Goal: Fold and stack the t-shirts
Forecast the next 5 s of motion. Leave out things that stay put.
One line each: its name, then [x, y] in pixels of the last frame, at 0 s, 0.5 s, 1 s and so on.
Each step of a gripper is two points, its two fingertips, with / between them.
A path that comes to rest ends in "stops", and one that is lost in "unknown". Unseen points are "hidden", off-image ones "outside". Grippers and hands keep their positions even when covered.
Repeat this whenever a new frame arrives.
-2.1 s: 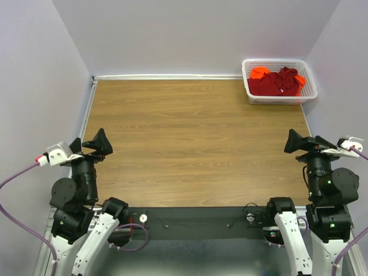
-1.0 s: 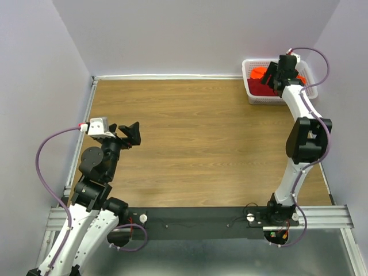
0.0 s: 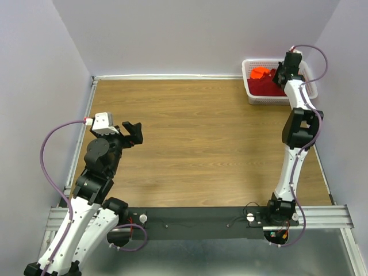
dark red t-shirt: [273, 84] [227, 89] [185, 94] [176, 110] [168, 127] [169, 133] [175, 130] [181, 126] [187, 126] stops
robot's left gripper: [120, 127]/[141, 123] [118, 124]/[139, 120] [115, 125]/[136, 122] [109, 132]/[129, 126] [126, 143]/[143, 135] [132, 154]/[148, 143] [128, 157]/[141, 144] [130, 134]/[144, 124] [144, 156]/[158, 149] [154, 157]/[165, 152] [160, 155]/[160, 155]
robot's right gripper: [276, 78]/[276, 78] [220, 32]/[220, 32] [188, 45]/[188, 45] [140, 111]/[148, 104] [175, 110]/[189, 107] [190, 117]/[203, 119] [200, 115]/[201, 115] [239, 109]/[240, 110] [235, 126]/[250, 131] [231, 127]/[248, 132] [227, 127]/[244, 131]

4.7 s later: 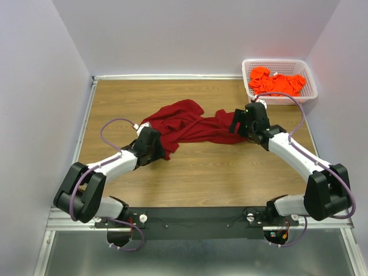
dark red t-shirt: [187, 126] [189, 127] [191, 128] [192, 128] [196, 121] [189, 114] [184, 125] [182, 132] stops
robot's left gripper: [156, 157]/[166, 153] [152, 147]/[152, 147] [140, 145]/[140, 145] [138, 146]/[138, 146] [117, 128]/[117, 128] [86, 72]/[86, 72] [120, 146]/[120, 146] [121, 144]/[121, 144] [116, 144]/[117, 143] [107, 145]/[121, 133] [128, 129]/[134, 125]
robot's right gripper: [230, 128]/[247, 132] [226, 123]/[243, 126] [215, 122]/[228, 121] [214, 117]/[224, 119] [219, 89]/[219, 89] [255, 46]/[255, 46] [244, 152]/[256, 159] [234, 156]/[245, 161] [221, 144]/[231, 146] [220, 140]/[231, 142] [222, 142]/[230, 142]

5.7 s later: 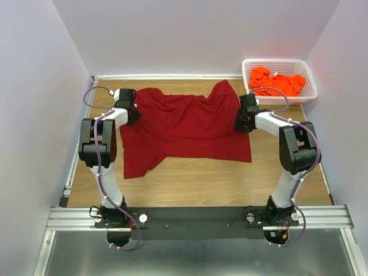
dark red t-shirt: [185, 128] [186, 123] [187, 121] [187, 121] [187, 121] [187, 121] [187, 121] [187, 121] [187, 122] [186, 122] [175, 120]
robot's left gripper: [132, 120]/[137, 117] [128, 114]/[139, 107] [125, 142]/[137, 133] [131, 163]/[141, 157] [130, 165]/[141, 159] [133, 163]/[141, 159] [139, 161]/[139, 161] [137, 156]/[137, 156] [136, 153]/[136, 153] [136, 152]/[136, 152] [135, 150]/[135, 150]
robot's right gripper: [236, 128]/[242, 130] [237, 119]/[247, 121] [237, 128]/[252, 132] [237, 133]/[253, 138] [237, 133]/[253, 138] [238, 135]/[254, 139] [239, 137]/[255, 142] [244, 144]/[258, 151] [246, 146]/[259, 153] [245, 147]/[258, 152] [248, 148]/[248, 148]

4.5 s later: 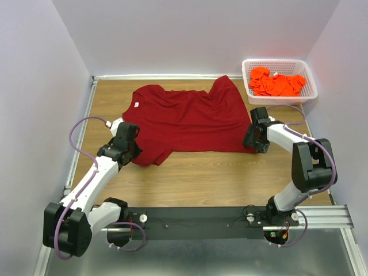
dark red t-shirt: [187, 122] [175, 121] [164, 119] [149, 121] [175, 135] [185, 150] [184, 133] [184, 137] [184, 139] stops
robot's left gripper: [136, 152]/[136, 152] [135, 150]/[135, 150] [105, 97]/[105, 97] [25, 103]/[25, 103] [49, 53]/[49, 53] [126, 84]/[126, 84] [131, 77]/[131, 77] [131, 93]/[131, 93] [130, 111]/[130, 111] [131, 107]/[131, 107] [134, 122]/[134, 122]
robot's right gripper: [245, 147]/[258, 152] [248, 148]/[248, 148] [256, 106]/[256, 106] [291, 83]/[291, 83] [280, 65]/[280, 65] [250, 101]/[250, 101] [247, 95]/[247, 95] [246, 94]/[246, 94] [247, 100]/[247, 100] [248, 103]/[248, 103] [247, 108]/[248, 108]

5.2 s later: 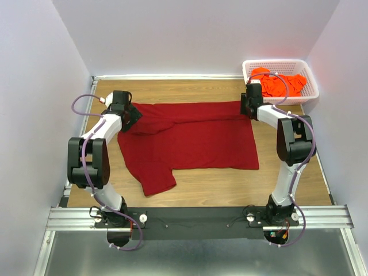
dark red t-shirt: [184, 141] [187, 144] [191, 146] [193, 148] stops
robot's left gripper: [129, 128]/[139, 117] [126, 135]/[137, 125] [142, 157]/[150, 149] [142, 152]/[153, 141] [132, 132]/[145, 122] [135, 123]/[145, 117] [137, 124]/[146, 119] [138, 123]/[145, 119] [138, 123]/[146, 119] [140, 122]/[144, 119] [140, 119]/[140, 119]
robot's right gripper: [243, 109]/[252, 109] [232, 114]/[244, 117] [233, 144]/[241, 148] [246, 142]/[257, 148] [258, 126]/[269, 132] [262, 124]/[270, 129] [260, 123]/[267, 128] [260, 123]/[264, 126] [261, 125]/[262, 125] stops

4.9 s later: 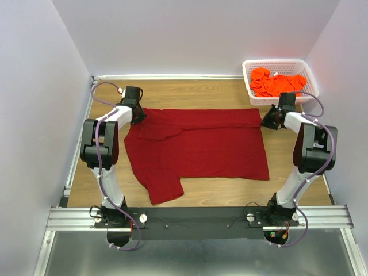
dark red t-shirt: [193, 148] [191, 148] [190, 150] [190, 150] [190, 150] [190, 150] [192, 151] [196, 158] stops
robot's left gripper: [140, 120]/[140, 120] [135, 113]/[135, 113] [134, 118]/[134, 118] [133, 122]/[135, 121] [124, 123]/[137, 116] [137, 116]/[145, 112] [130, 118]/[137, 113] [128, 125]/[140, 116] [134, 140]/[151, 132] [135, 145]/[152, 137] [136, 145]/[153, 138]
robot's right gripper: [262, 124]/[262, 124] [262, 122]/[262, 122] [259, 131]/[259, 131] [256, 130]/[261, 134] [233, 116]/[243, 121] [226, 123]/[233, 127] [233, 123]/[240, 127] [241, 132]/[251, 135] [204, 126]/[213, 127] [177, 139]/[185, 142] [173, 141]/[180, 144]

